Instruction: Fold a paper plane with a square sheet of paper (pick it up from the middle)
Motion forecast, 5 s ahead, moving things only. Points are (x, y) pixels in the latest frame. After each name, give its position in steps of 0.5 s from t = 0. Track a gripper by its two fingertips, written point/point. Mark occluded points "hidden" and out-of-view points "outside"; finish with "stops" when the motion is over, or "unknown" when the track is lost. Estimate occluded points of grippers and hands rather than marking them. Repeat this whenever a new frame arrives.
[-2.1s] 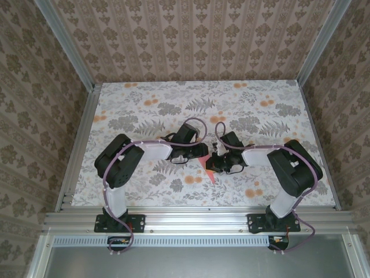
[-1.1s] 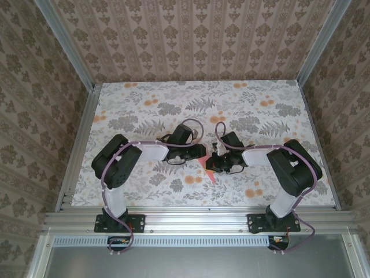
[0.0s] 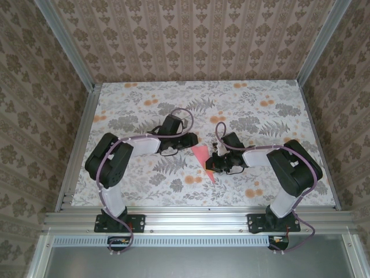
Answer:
robot's left gripper: (191, 144)/(197, 142) (200, 150)/(204, 149) (200, 152)/(203, 151) (200, 152)/(203, 151) (199, 152)/(203, 151) (199, 152)/(203, 151) (199, 152)/(203, 151) (199, 152)/(203, 151) (199, 152)/(203, 151) (196, 152)/(203, 151) (194, 154)/(209, 154)
robot's right gripper: (205, 169)/(206, 169) (205, 169)/(205, 169) (204, 168)/(205, 168) (199, 164)/(200, 164) (203, 167)/(204, 168) (207, 173)/(208, 174) (211, 180)/(212, 181) (213, 185)/(215, 186) (217, 169)/(225, 170) (221, 156)/(238, 159) (223, 159)/(240, 164)

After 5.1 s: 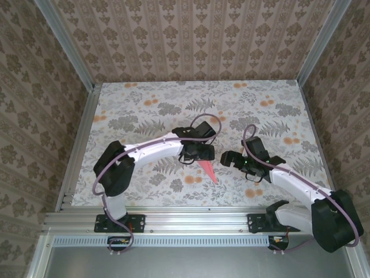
pink folded paper plane: (203, 160) (203, 161) (203, 162) (200, 162) (200, 162) (200, 162) (200, 162) (201, 160) (207, 152) (213, 144) (212, 144)
robot's left gripper: (193, 156)/(209, 156) (193, 160)/(205, 159) (193, 161)/(194, 161) (192, 160)/(193, 160) (191, 160)/(191, 160) (191, 160)/(191, 160) (191, 160)/(191, 160) (191, 160)/(191, 160) (178, 151)/(189, 148) (163, 157)/(174, 153) (162, 157)/(173, 153)
robot's right gripper: (223, 159)/(240, 165) (222, 159)/(238, 166) (213, 161)/(223, 165) (202, 165)/(212, 165) (198, 165)/(208, 165) (196, 167)/(205, 167) (197, 170)/(204, 169) (201, 170)/(202, 169) (213, 150)/(214, 150) stops

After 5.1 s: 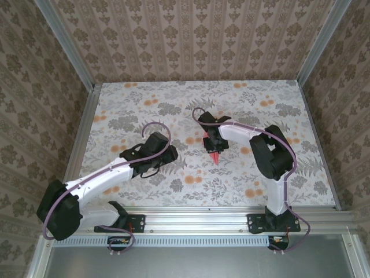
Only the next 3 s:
robot's left gripper: (162, 157)/(173, 153) (162, 158)/(173, 153) (160, 158)/(171, 154) (134, 149)/(151, 143) (99, 150)/(120, 143) (102, 142)/(123, 138) (110, 135)/(130, 133)
robot's right gripper: (212, 151)/(216, 151) (215, 148)/(217, 148) (214, 150)/(218, 149) (227, 118)/(248, 117) (260, 134)/(281, 137) (248, 130)/(268, 131) (249, 129)/(269, 129)

